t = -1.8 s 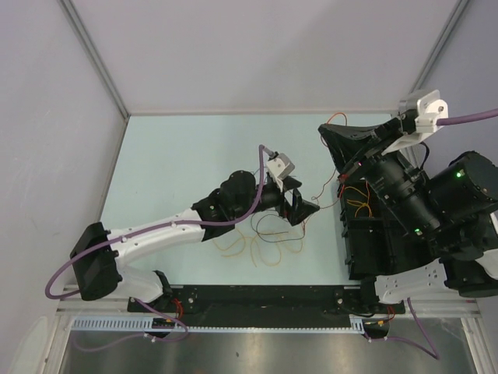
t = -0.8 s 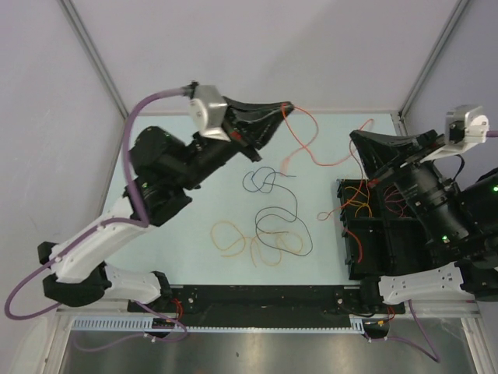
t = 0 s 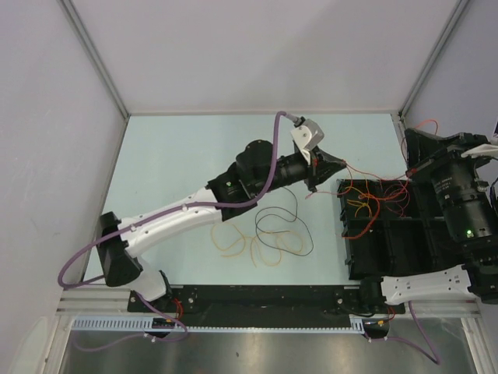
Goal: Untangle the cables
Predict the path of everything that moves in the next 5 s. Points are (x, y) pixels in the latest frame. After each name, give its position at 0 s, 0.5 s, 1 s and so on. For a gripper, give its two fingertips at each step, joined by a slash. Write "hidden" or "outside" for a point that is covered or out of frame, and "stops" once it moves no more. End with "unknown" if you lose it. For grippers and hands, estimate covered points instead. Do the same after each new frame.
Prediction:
orange cable: (377, 185) (395, 203) (397, 210) (395, 215) (397, 217) (400, 219) (399, 220) (395, 221) (387, 228) (375, 235) (367, 238)
robot's left gripper: (347, 165)/(347, 165) (381, 197)/(381, 197) (391, 210)/(391, 210) (405, 205)/(405, 205) (413, 204)/(413, 204) (423, 203)/(423, 203) (424, 202)/(424, 202) (417, 203)/(417, 203) (387, 211)/(399, 230) (345, 204)/(365, 221) (313, 194)/(337, 209)
robot's right gripper: (406, 128)/(406, 128) (414, 141)/(414, 141) (407, 152)/(407, 152) (402, 155)/(402, 155) (404, 155)/(404, 155) (408, 154)/(408, 154) (405, 155)/(405, 155) (399, 163)/(399, 163) (388, 180)/(388, 180) (379, 190)/(379, 190) (378, 207)/(378, 207)

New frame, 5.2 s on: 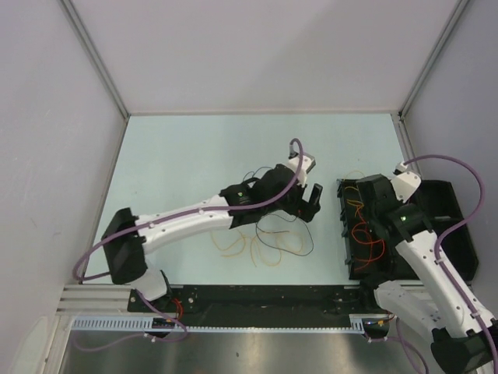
orange cable: (366, 238) (366, 247) stops
dark brown cable: (284, 225) (284, 225) (284, 225) (284, 225) (283, 225) (284, 213) (294, 173) (310, 128) (361, 144) hidden hidden
robot's left gripper: (295, 193)/(319, 207) (245, 195)/(271, 207) (213, 199)/(241, 209) (195, 209)/(223, 220) (199, 213)/(225, 225) (201, 214)/(227, 226) (201, 213)/(228, 226) (202, 214)/(229, 227) (204, 214)/(230, 227) stops
robot's right gripper: (375, 209)/(375, 209) (360, 224)/(361, 225) (335, 199)/(354, 209) (295, 215)/(312, 218) (293, 218)/(310, 221) (303, 224)/(303, 224) (308, 139)/(308, 139) (341, 68)/(341, 68) (426, 15)/(426, 15) outside outside

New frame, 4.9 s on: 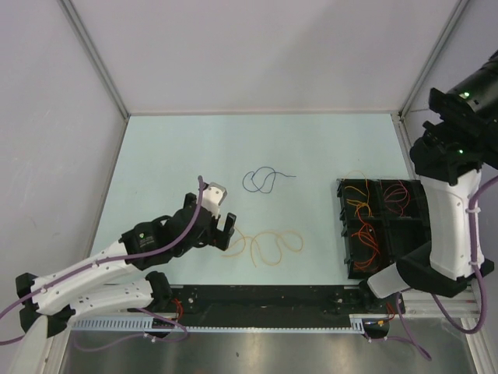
robot's left gripper: (206, 216)/(232, 229) (207, 216)/(233, 230) (208, 218)/(234, 232) (207, 219)/(233, 234) (208, 219)/(234, 234) (208, 220)/(234, 235) (209, 220)/(234, 235) (209, 220)/(234, 236) (220, 227)/(245, 240) (223, 234)/(248, 244) (185, 208)/(214, 213)
robot's right gripper: outside outside outside (460, 176)/(460, 176) (451, 204)/(451, 204) (428, 214)/(428, 214) (433, 222)/(433, 222) (448, 211)/(460, 246) (400, 201)/(420, 227) (307, 201)/(334, 207) (255, 236)/(281, 235)

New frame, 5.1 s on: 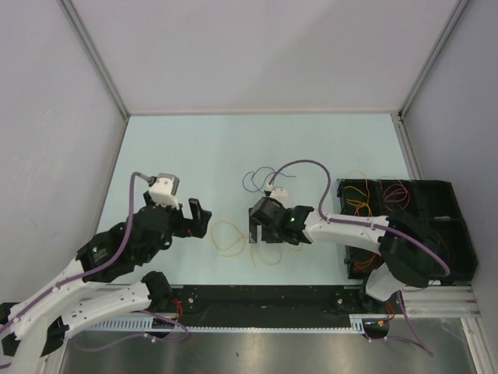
yellow cable: (256, 244) (256, 244) (255, 245) (252, 247) (268, 238) (277, 221) (292, 170) (344, 129) (370, 148) hidden (440, 195)
robot's right gripper: (253, 238)/(278, 237) (232, 240)/(258, 238) (234, 241)/(254, 238) (247, 244)/(247, 244) (260, 223)/(260, 223) (279, 184)/(279, 184) (312, 121)/(312, 121) (374, 56)/(374, 56) (470, 23)/(470, 23) outside outside

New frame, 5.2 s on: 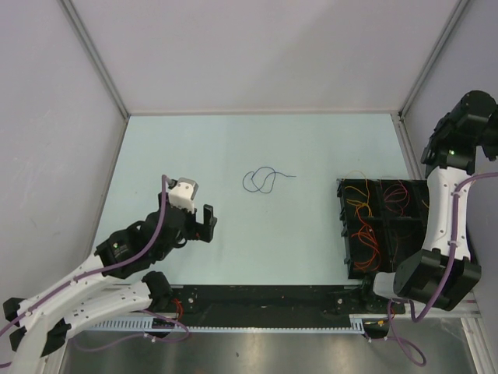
blue cable: (265, 179) (265, 179) (265, 179) (265, 179) (265, 179) (265, 179) (265, 179) (265, 179) (260, 178) (265, 180) (286, 171)
robot's right gripper: outside (495, 163)/(495, 163) (482, 175)/(483, 178) (457, 160)/(464, 169) (346, 150)/(360, 155) (278, 177)/(297, 177) (255, 185)/(277, 185) (254, 186)/(277, 185) (259, 181)/(271, 180) (269, 182)/(269, 182) (288, 164)/(288, 164)

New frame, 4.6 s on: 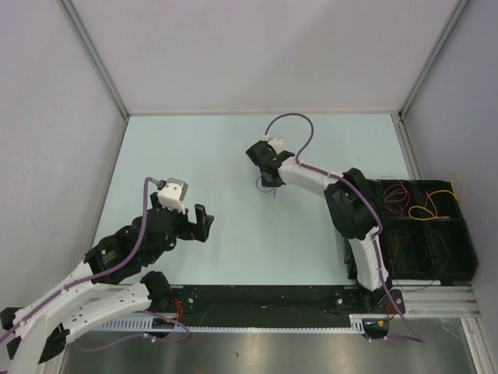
blue cable: (268, 181) (293, 167) hidden hidden hidden (479, 240) hidden hidden hidden (444, 245) (444, 245)
robot's right gripper: (275, 183)/(275, 183) (298, 159)/(298, 159) (371, 154)/(371, 154) (450, 193)/(450, 193) (484, 214)/(484, 214) (488, 223)/(488, 223) (485, 215)/(479, 242) (449, 194)/(454, 220) (391, 171)/(406, 193) (312, 143)/(333, 158) (271, 178)/(297, 179)

